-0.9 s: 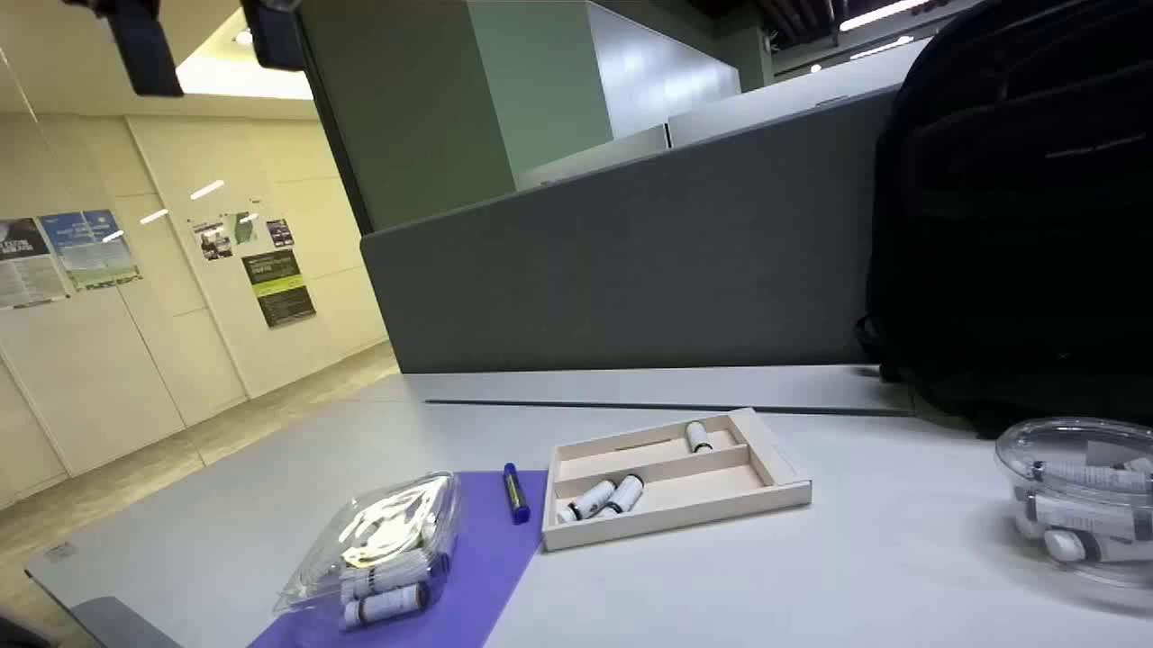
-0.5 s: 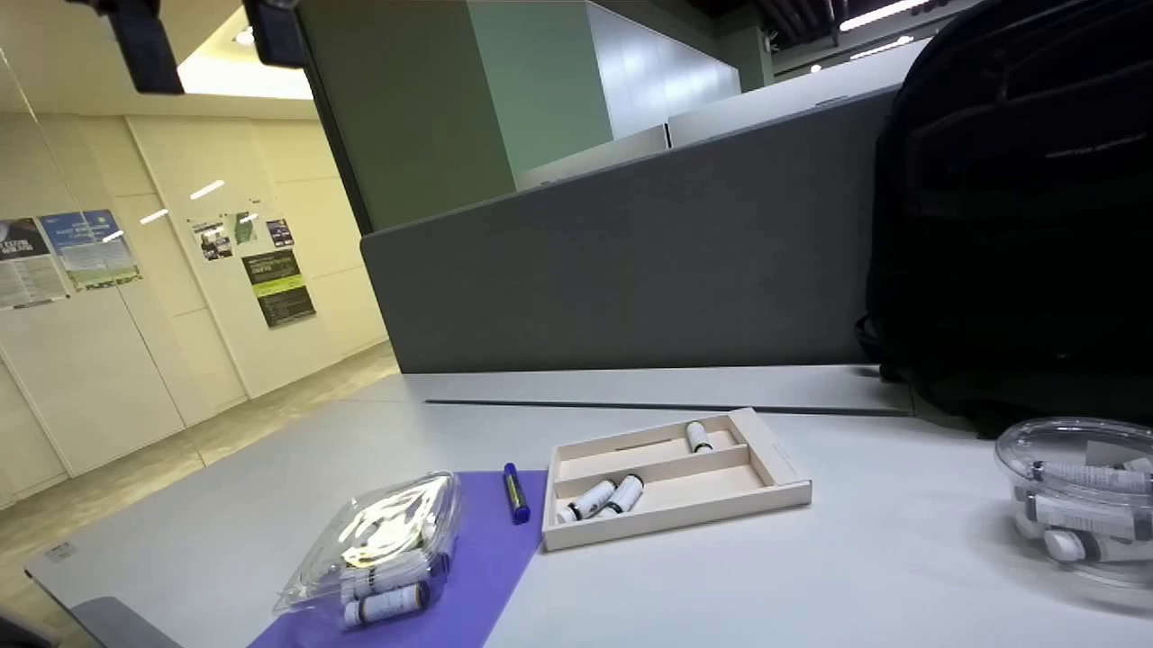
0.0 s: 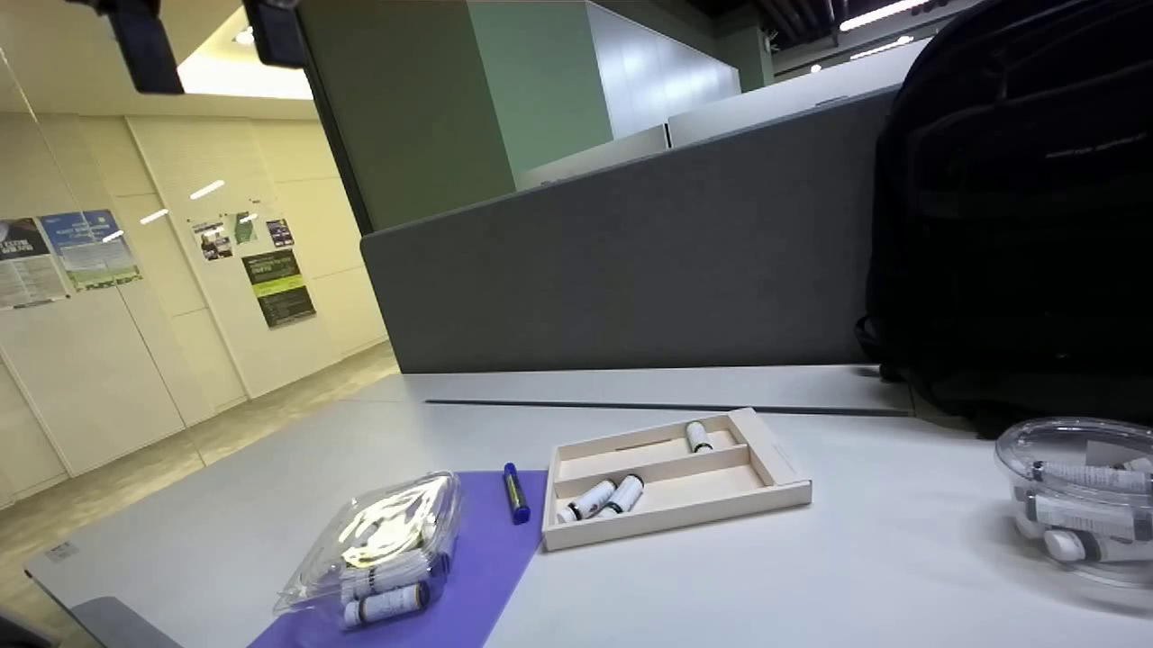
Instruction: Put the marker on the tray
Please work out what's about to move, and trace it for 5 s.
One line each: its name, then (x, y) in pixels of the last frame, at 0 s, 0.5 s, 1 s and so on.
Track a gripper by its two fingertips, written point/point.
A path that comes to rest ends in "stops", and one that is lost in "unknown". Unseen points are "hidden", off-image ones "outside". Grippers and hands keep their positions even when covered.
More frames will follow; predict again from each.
gripper: (285, 64)/(169, 89) (397, 116)/(285, 143) (495, 263)/(401, 287) (531, 337)/(455, 365) (535, 339)/(462, 367) (536, 351)/(466, 378) (532, 388)/(470, 411) (534, 420)/(474, 438) (530, 447)/(470, 464) (525, 468)/(482, 479) (519, 476)/(505, 480)

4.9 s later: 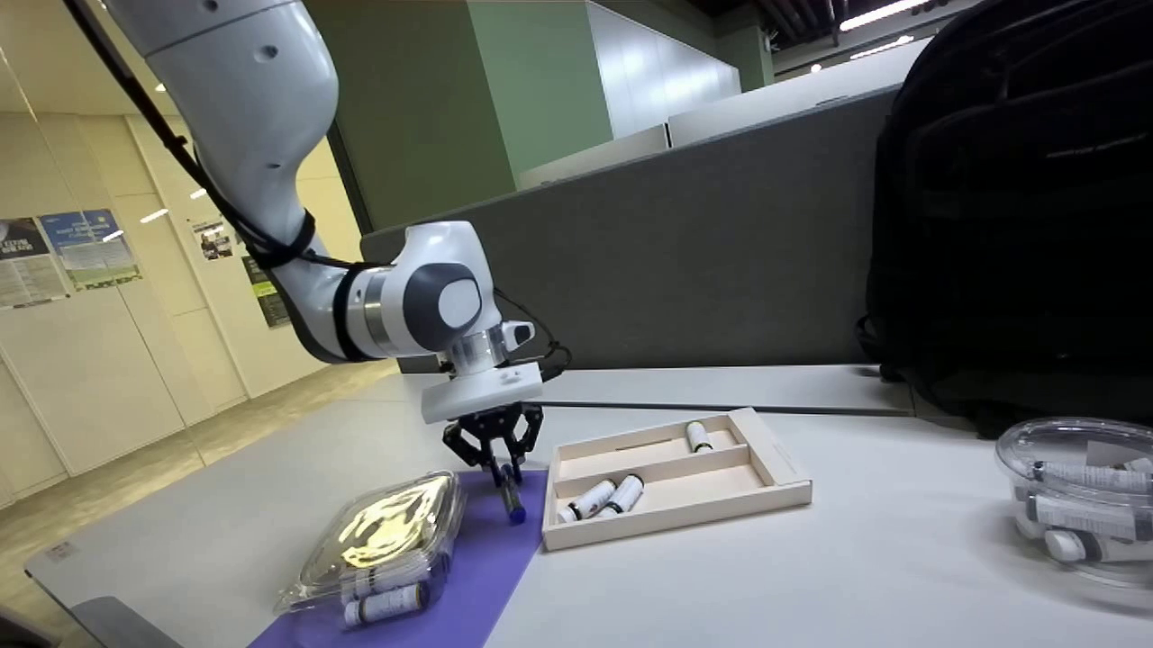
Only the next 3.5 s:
blue marker: (512, 493) (525, 460) (569, 432) (601, 424) (601, 450) (592, 468) stops
gripper: (520, 475)/(500, 481) (531, 447)/(518, 451) (579, 390)/(566, 395) (608, 405)/(595, 411) (610, 434)/(597, 438) (604, 448)/(591, 451) (601, 440)/(559, 446) (584, 373)/(527, 385)

